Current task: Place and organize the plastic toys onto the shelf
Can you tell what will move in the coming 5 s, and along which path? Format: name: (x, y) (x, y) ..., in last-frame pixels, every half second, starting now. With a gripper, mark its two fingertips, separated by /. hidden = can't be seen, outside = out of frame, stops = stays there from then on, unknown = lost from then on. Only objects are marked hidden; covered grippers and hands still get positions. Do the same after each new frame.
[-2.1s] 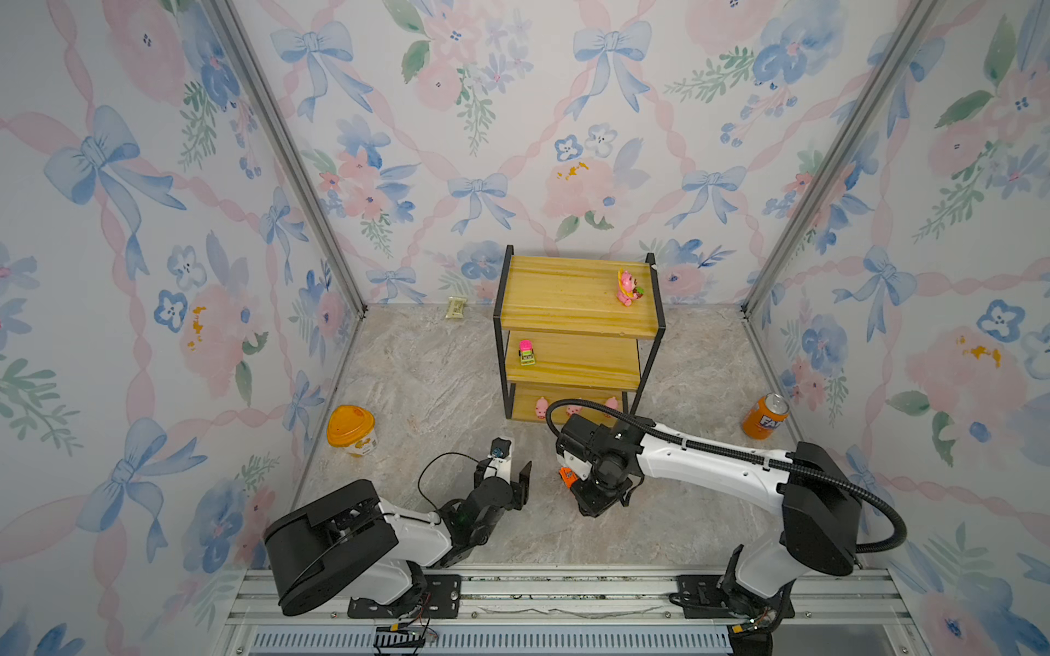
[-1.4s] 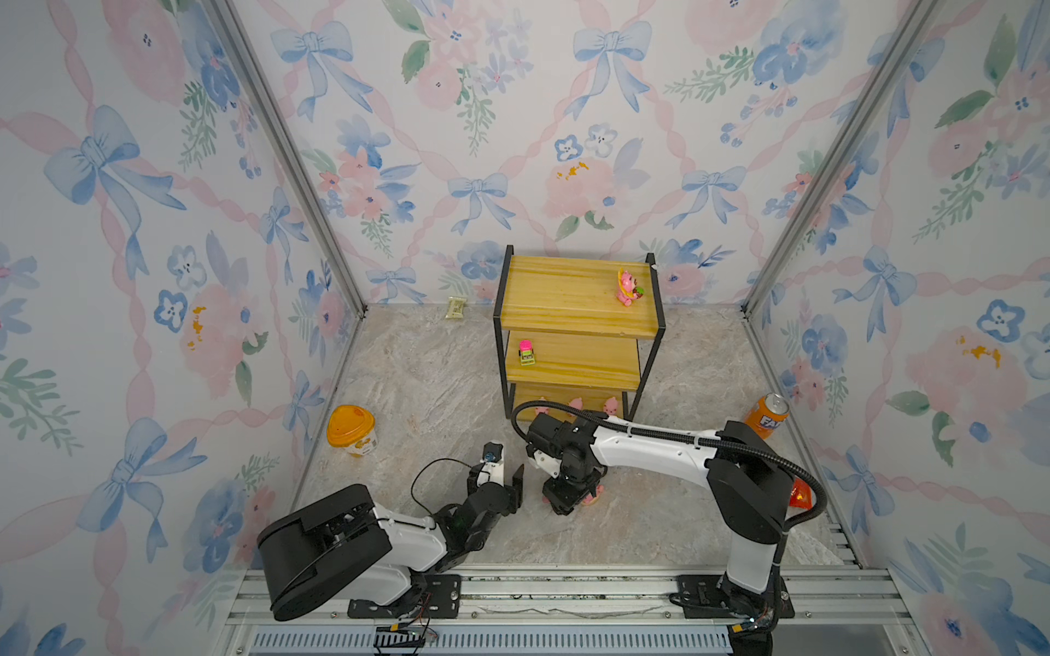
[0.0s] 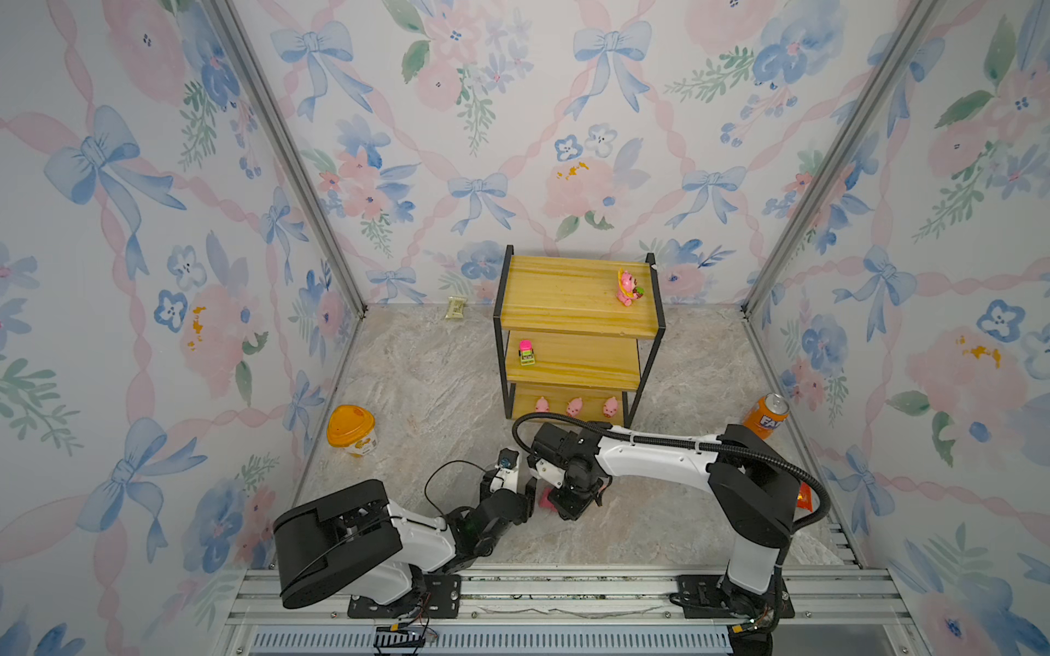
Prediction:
pink bear figurine with white hat: (550, 500) (545, 495) hidden hidden hidden hidden (573, 510) (600, 499) (633, 499) stops
robot's left gripper: (510, 468)/(536, 477) (503, 473)/(529, 481) (500, 473)/(526, 481) (492, 476)/(519, 482) (491, 476)/(518, 482) (491, 474)/(518, 479) (490, 474)/(517, 480) (491, 477)/(518, 484) (500, 475)/(526, 484) stops
robot's right gripper: (563, 518)/(570, 509) (556, 513)/(562, 506) (548, 516)/(563, 498) (543, 515)/(557, 498) (543, 512)/(552, 502) (549, 508)/(558, 500) (560, 529)/(570, 526) (596, 502)/(606, 505) (622, 500)/(631, 509) stops

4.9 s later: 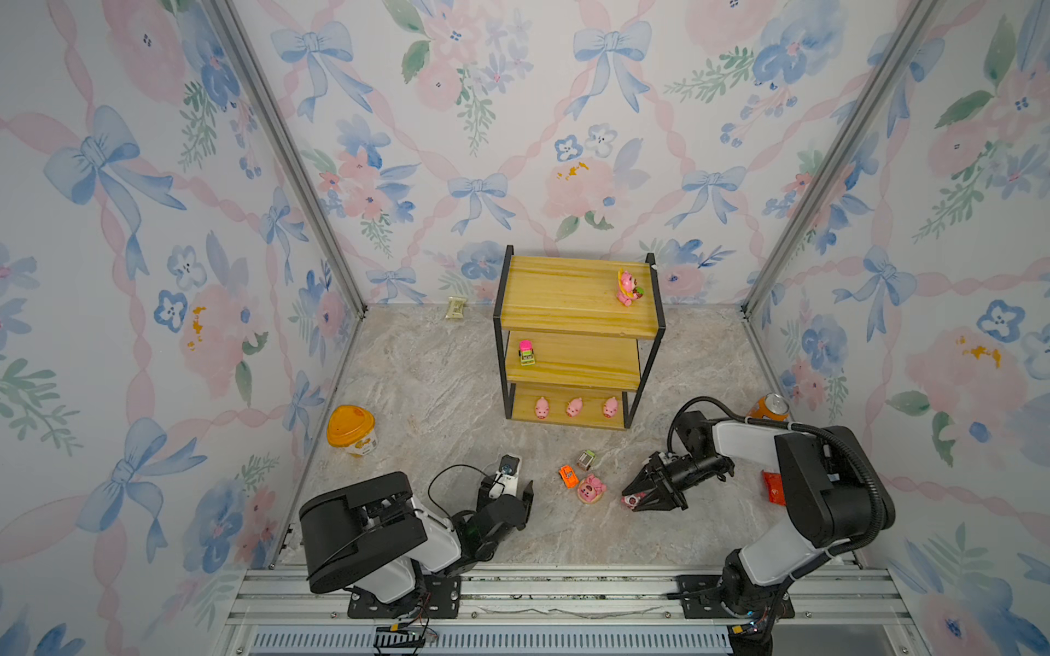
pink bear figurine with white hat: (635, 499) (629, 497) (618, 502) (615, 503) (614, 505) (613, 503) (613, 503) (623, 499) (637, 492) (633, 495) (627, 491)
robot's right gripper: (624, 496)/(632, 508) (625, 488)/(636, 505) (627, 483)/(640, 506) (619, 495)/(642, 503) (618, 506)/(641, 509) (604, 506)/(622, 508) (606, 504)/(619, 504) (612, 497)/(623, 502) (630, 491)/(637, 502) (624, 496)/(631, 508) (617, 487)/(624, 499)

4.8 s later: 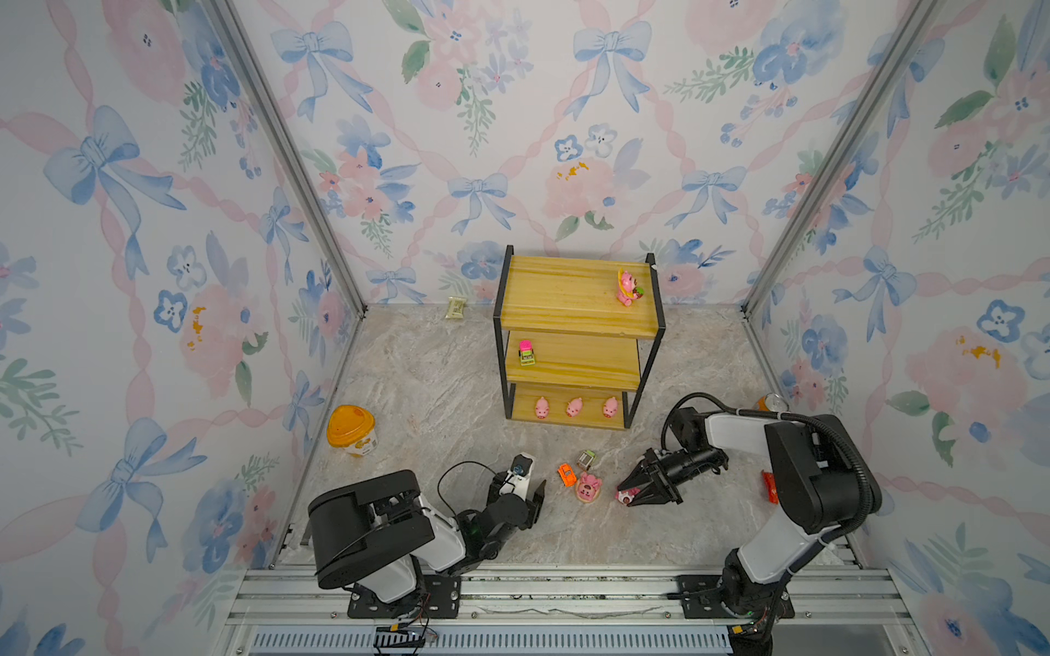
robot's right gripper: (620, 491)/(627, 503) (617, 486)/(624, 497) (619, 481)/(629, 497) (621, 480)/(634, 498) (628, 468)/(647, 475) (644, 480)/(663, 477) (637, 478)/(657, 475) (629, 482)/(647, 479) (622, 478)/(639, 475) (618, 482)/(635, 478) (617, 485)/(630, 482)

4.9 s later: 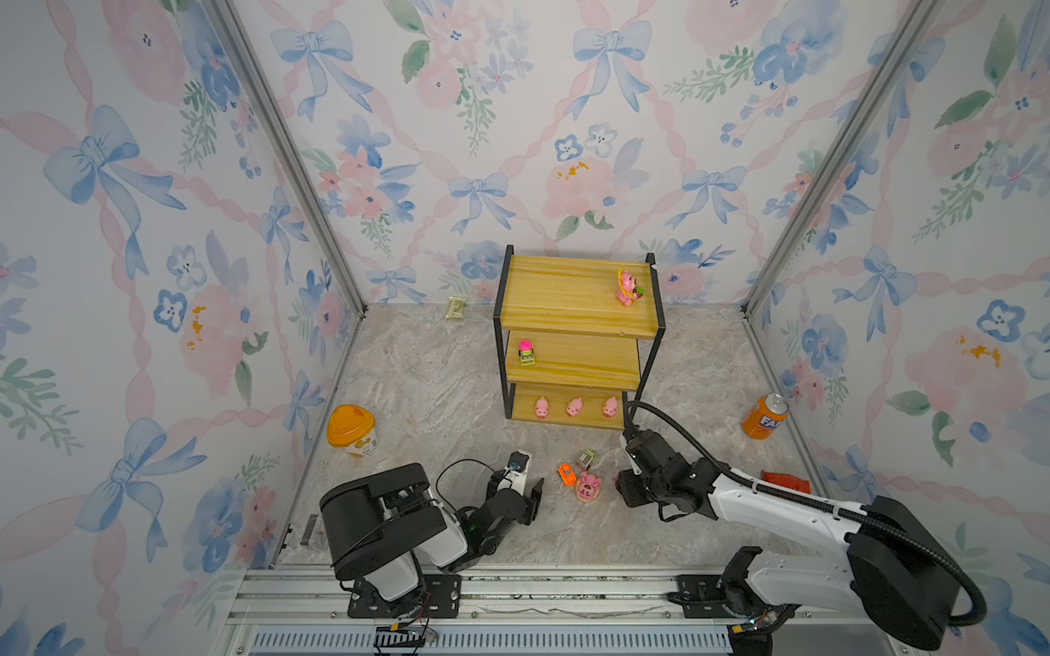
pink bear figurine with white hat: hidden hidden (601, 485) (570, 488) (559, 493) (552, 495) (548, 494) stops
robot's left gripper: (518, 470)/(543, 482) (516, 470)/(541, 482) (508, 470)/(533, 480) (502, 470)/(528, 480) (498, 468)/(525, 477) (497, 471)/(524, 481) (498, 471)/(524, 481) (499, 472)/(525, 482) (507, 475)/(533, 488) (517, 482)/(542, 501) (530, 480)/(554, 500)
robot's right gripper: (617, 487)/(632, 483) (606, 485)/(619, 480) (600, 478)/(612, 471) (566, 499)/(574, 487) (554, 501)/(561, 489) (548, 504)/(554, 491) (543, 503)/(549, 490) (546, 503)/(556, 480) (557, 479)/(571, 454) (576, 471)/(594, 449) (580, 473)/(598, 451)

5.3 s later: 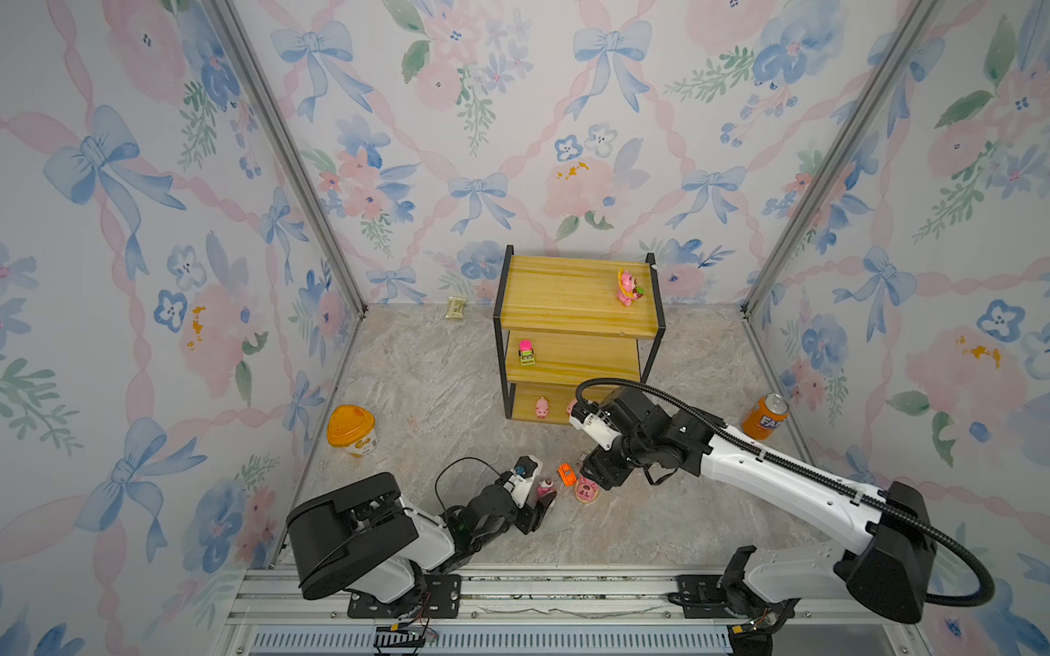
pink bear figurine with white hat: (543, 489) (541, 487) (539, 480) (560, 442) (581, 375) hidden hidden hidden hidden hidden hidden
robot's left gripper: (533, 476)/(555, 495) (541, 476)/(557, 489) (541, 473)/(552, 481) (566, 430)/(578, 438) (581, 369)/(596, 376) (601, 289)/(619, 294) (594, 269)/(610, 272) (572, 258)/(590, 260) (570, 263)/(590, 265) stops
robot's right gripper: (583, 473)/(602, 451) (588, 470)/(607, 450) (597, 462)/(617, 443) (618, 443)/(641, 428) (629, 446)/(653, 432) (634, 452)/(657, 438) stops

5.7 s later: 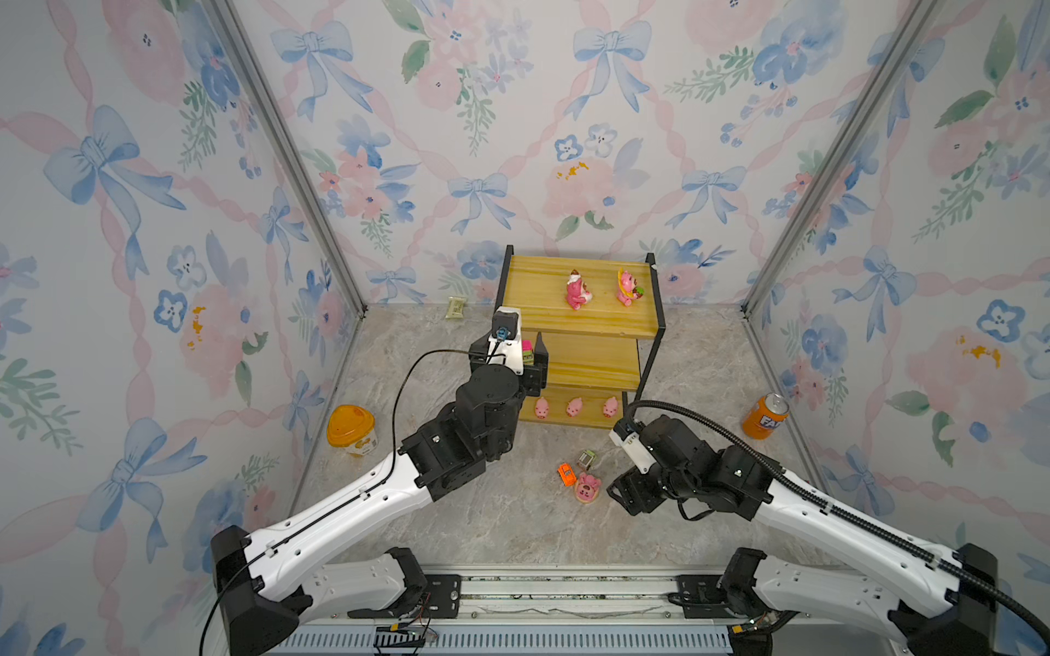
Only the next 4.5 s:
round pink bear toy: (587, 489) (587, 489) (587, 489) (586, 489) (578, 495) stops
robot's left gripper: (498, 330)/(539, 335) (487, 394)/(524, 398) (491, 407)/(525, 412) (501, 439)/(531, 446) (506, 446)/(536, 453) (521, 472)/(548, 487) (535, 484)/(558, 509) (552, 482)/(571, 513) (568, 487)/(584, 519) (580, 488)/(593, 516)
robot's right gripper: (608, 492)/(634, 473) (593, 509)/(618, 487) (595, 477)/(614, 463) (598, 472)/(616, 460) (592, 488)/(609, 473) (589, 500)/(608, 482) (602, 491)/(626, 476) (604, 497)/(629, 483) (622, 481)/(649, 473) (626, 479)/(654, 473)

